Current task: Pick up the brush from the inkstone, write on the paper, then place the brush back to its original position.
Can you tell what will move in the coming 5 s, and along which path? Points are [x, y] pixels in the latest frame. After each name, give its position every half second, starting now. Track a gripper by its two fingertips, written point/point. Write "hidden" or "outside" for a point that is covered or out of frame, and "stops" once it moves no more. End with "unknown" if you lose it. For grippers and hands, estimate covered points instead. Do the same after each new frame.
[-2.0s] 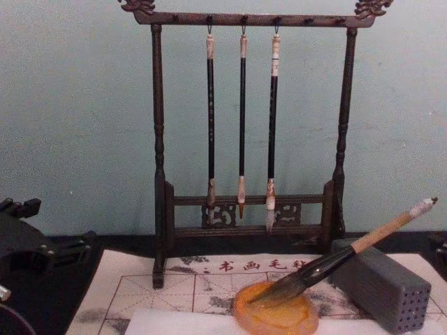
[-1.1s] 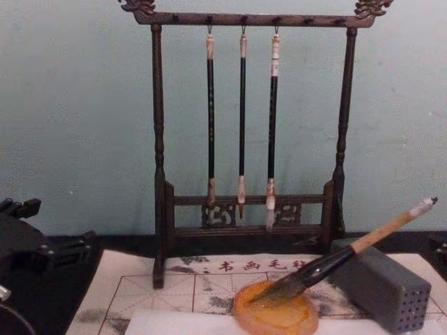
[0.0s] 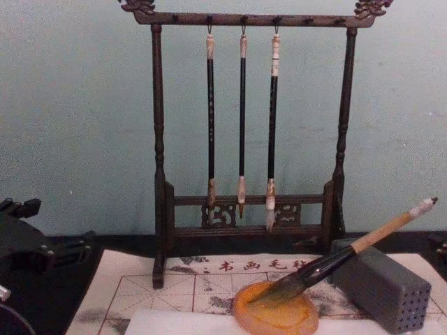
robot's right gripper: [434, 238]/outside [434, 238]/outside [434, 238]/outside [426, 228]/outside [408, 212]/outside [397, 202]/[430, 238] [384, 199]/[414, 238] [374, 196]/[403, 235] [371, 194]/[400, 233] [372, 193]/[401, 232] [377, 201]/[394, 225]

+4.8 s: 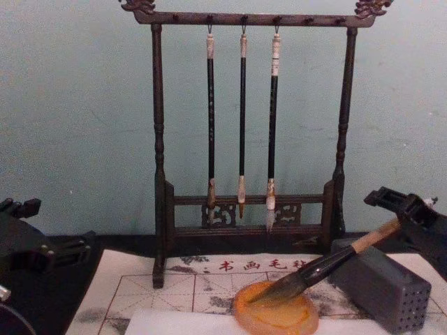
large calligraphy brush with wooden handle: [340, 255] [340, 254] [340, 253] [338, 247] [333, 232] [329, 226] [333, 224] [342, 218] [346, 210] [325, 203] [304, 196]
robot's right gripper: [374, 198]/[397, 228] [382, 207]/[391, 220] [384, 210]/[390, 218] [382, 201]/[388, 209] [373, 174]/[379, 181] [360, 168]/[367, 173] [366, 167]/[373, 172] [374, 159]/[381, 164] [383, 148]/[390, 153] [386, 125]/[394, 129] [347, 113]/[354, 116]

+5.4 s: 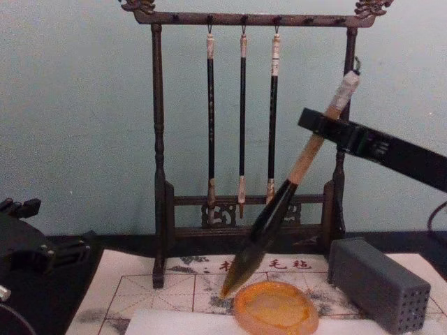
large calligraphy brush with wooden handle: [287, 191] [265, 203] [249, 216] [236, 230] [236, 238] [242, 244] [255, 248] [264, 250] [280, 231] [302, 198] [325, 166]
robot's right gripper: [306, 114]/[314, 116] [280, 129]/[288, 130] [259, 142]/[267, 143] [248, 156]/[256, 156] [246, 161]/[254, 161] [252, 167]/[260, 167] [266, 167]/[274, 166] [274, 168]/[282, 167] [277, 165]/[284, 164] [286, 145]/[294, 144] [348, 93]/[355, 96]

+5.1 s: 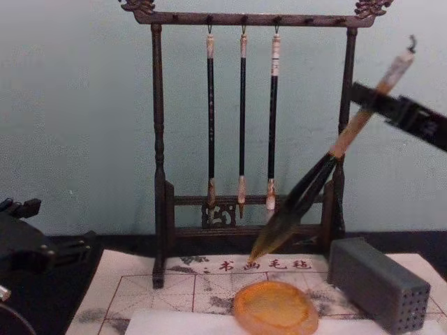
large calligraphy brush with wooden handle: [330, 159] [351, 170] [361, 190] [354, 214] [344, 224] [336, 232] [334, 237] [332, 243] [332, 244] [333, 247] [336, 250]
robot's right gripper: [359, 88]/[366, 91] [398, 94]/[404, 99] [398, 130]/[404, 136] [391, 160]/[397, 167] [382, 166]/[388, 173] [375, 178]/[381, 185] [373, 186]/[378, 193] [372, 189]/[378, 196] [373, 189]/[379, 197] [368, 183]/[381, 201] [362, 175]/[387, 209]

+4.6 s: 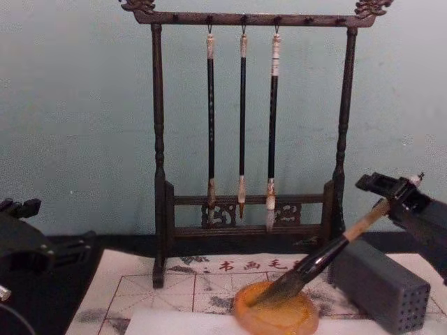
large calligraphy brush with wooden handle: [333, 248] [336, 250] [338, 253] stops
robot's right gripper: [366, 181]/[382, 202] [361, 174]/[388, 210] [361, 174]/[389, 211] [367, 181]/[395, 218] [371, 190]/[400, 227] [386, 200]/[415, 240] [402, 194]/[431, 237] [379, 202]/[422, 223] [355, 237]/[408, 228] [350, 256]/[403, 237] [350, 255]/[403, 237]

